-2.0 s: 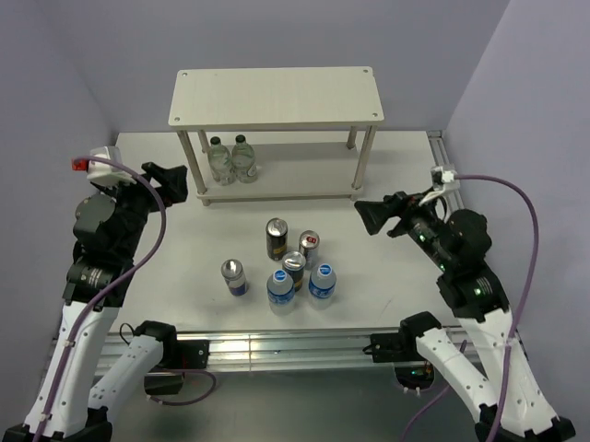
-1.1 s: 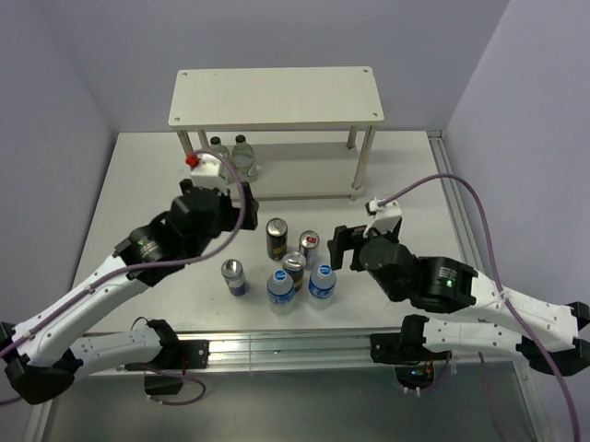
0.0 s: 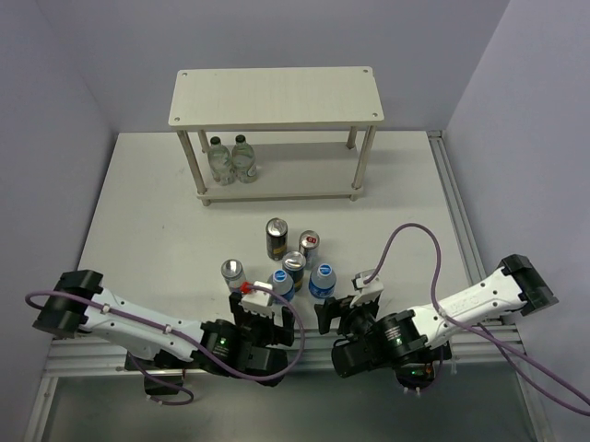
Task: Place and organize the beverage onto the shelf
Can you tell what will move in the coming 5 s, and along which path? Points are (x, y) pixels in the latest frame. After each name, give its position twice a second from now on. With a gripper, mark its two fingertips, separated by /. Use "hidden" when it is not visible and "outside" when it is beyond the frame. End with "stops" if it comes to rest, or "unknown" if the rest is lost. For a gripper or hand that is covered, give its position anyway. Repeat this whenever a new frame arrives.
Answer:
blue-labelled plastic bottle: (322, 286) (322, 286) (324, 284) (339, 257) (363, 150) (348, 52) (338, 57) (340, 52) stops
blue-labelled plastic bottle: (281, 292) (283, 291) (284, 291) (285, 289) (287, 291) (291, 295) (293, 297) (294, 298) (297, 299) (310, 295) (305, 225)
robot's left gripper: (260, 304)/(294, 313) (268, 293)/(301, 301) (270, 290)/(300, 297) (281, 288)/(296, 291) (281, 288)/(298, 292) (285, 293)/(303, 298) (285, 295)/(303, 299) (287, 295)/(305, 299) (287, 296)/(305, 300) (295, 300)/(314, 307) (293, 222)/(314, 232)
robot's right gripper: (316, 304)/(348, 296) (307, 287)/(337, 281) (306, 278)/(328, 274) (317, 259)/(340, 255) (345, 129)/(376, 131) (335, 33)/(366, 37) (326, 50)/(353, 54) (320, 60)/(357, 65) (334, 94)/(371, 100) (343, 180)/(377, 184) (354, 217)/(386, 222)

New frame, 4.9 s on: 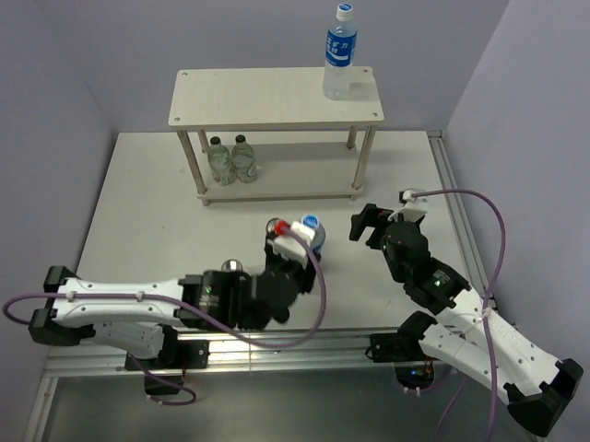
blue-labelled plastic bottle: (309, 247) (277, 80) (295, 62) (303, 62) (306, 62) stops
robot's left gripper: (297, 242)/(318, 253) (271, 86)/(294, 90) (289, 71)/(308, 76) (300, 69)/(318, 75) (300, 78)/(329, 89) (271, 128)/(306, 143) (253, 228)/(282, 239) (263, 231)/(291, 239) (266, 225)/(293, 230) (270, 225)/(290, 229) (264, 224)/(285, 229)
robot's right gripper: (354, 216)/(386, 221) (353, 221)/(385, 225) (355, 222)/(386, 227) (355, 222)/(386, 228) (355, 222)/(386, 228) (354, 222)/(385, 227) (355, 225)/(386, 230) (359, 228)/(391, 233) stops

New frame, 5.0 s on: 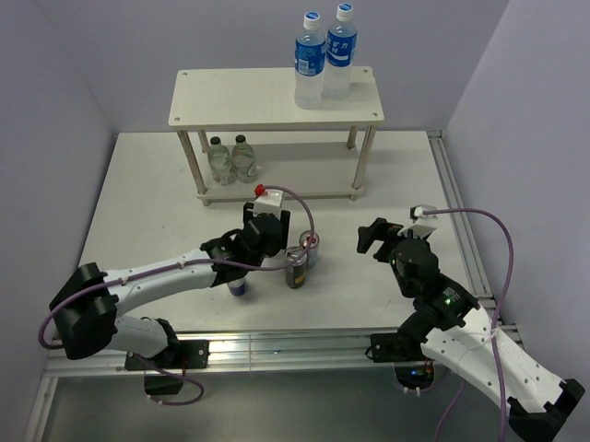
black can with yellow band: (272, 231) (256, 178) (232, 106) (203, 77) (194, 75) stops
robot's left gripper: (263, 221)/(284, 225) (244, 158)/(269, 162) (199, 62)/(230, 63) (188, 58)/(215, 58) (181, 55)/(206, 54) (178, 59)/(216, 58) (161, 71)/(202, 69) (237, 197)/(273, 211) (270, 261)/(300, 277) (280, 263)/(309, 276) (289, 255)/(307, 261)

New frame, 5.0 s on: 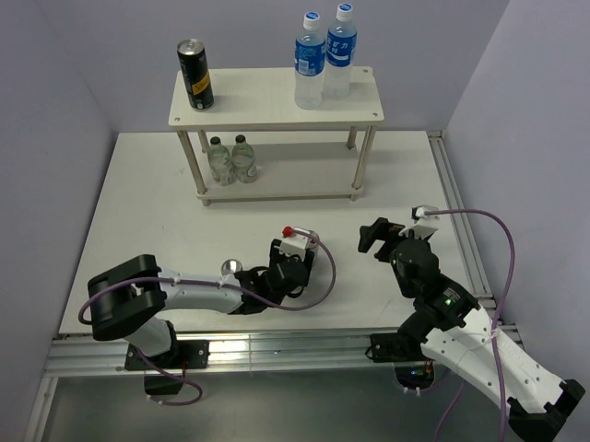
black can with yellow band: hidden hidden (255, 78) (248, 80) (237, 73) (239, 72) hidden (239, 72) stops
robot's left gripper: (289, 254)/(308, 261) (279, 205)/(302, 212) (237, 75)/(265, 77) (231, 75)/(255, 77) (224, 70)/(248, 71) (220, 63)/(253, 65) (229, 88)/(267, 92) (240, 156)/(280, 162) (243, 259)/(278, 265) (225, 288)/(259, 285) (223, 284)/(255, 278)
robot's right gripper: (362, 227)/(393, 233) (363, 227)/(394, 233) (363, 226)/(394, 233) (364, 226)/(395, 232) (364, 226)/(395, 232) (364, 226)/(395, 232) (364, 226)/(395, 232) (352, 230)/(382, 232) (307, 266)/(335, 258) (302, 262)/(331, 257) (291, 252)/(320, 247)

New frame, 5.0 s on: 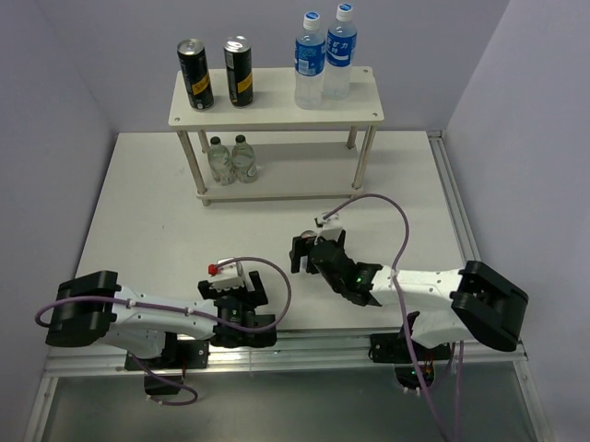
silver can with red tab: (309, 250) (309, 241) (312, 218) hidden hidden (331, 168) stops
robot's left gripper: (223, 284)/(256, 278) (224, 274)/(255, 268) (232, 267)/(260, 263) (236, 268)/(260, 264) (238, 268)/(261, 265) (233, 269)/(263, 265) (230, 256)/(259, 252) (240, 247)/(258, 246) (276, 197)/(295, 198) (295, 177)/(312, 178) (294, 170)/(311, 170)
robot's right gripper: (291, 252)/(320, 247) (292, 243)/(310, 241) (299, 205)/(318, 205) (323, 167)/(340, 170) (316, 162)/(343, 166) (320, 177)/(349, 182) (308, 209)/(338, 212) (326, 241)/(356, 243) (343, 244)/(373, 247) stops

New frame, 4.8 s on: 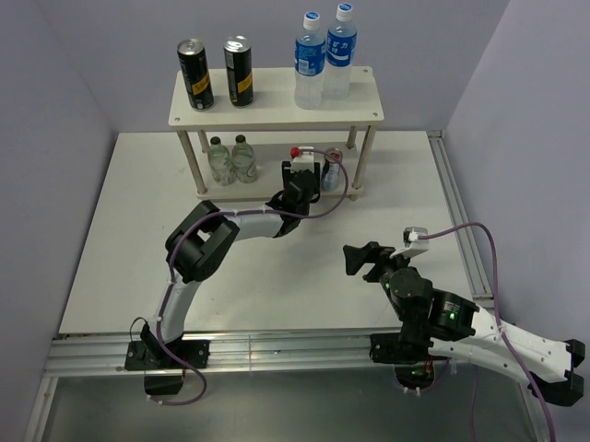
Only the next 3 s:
robot's left gripper: (295, 171)/(312, 172) (294, 165)/(311, 166) (287, 172)/(315, 174) (277, 198)/(307, 201) (263, 214)/(300, 222) (179, 208)/(211, 207) (176, 216)/(210, 213)
robot's right gripper: (345, 246)/(374, 248) (344, 248)/(373, 249) (343, 248)/(373, 249) (344, 247)/(373, 249) (332, 222)/(365, 217) (433, 204)/(460, 204) (418, 207)/(450, 205)

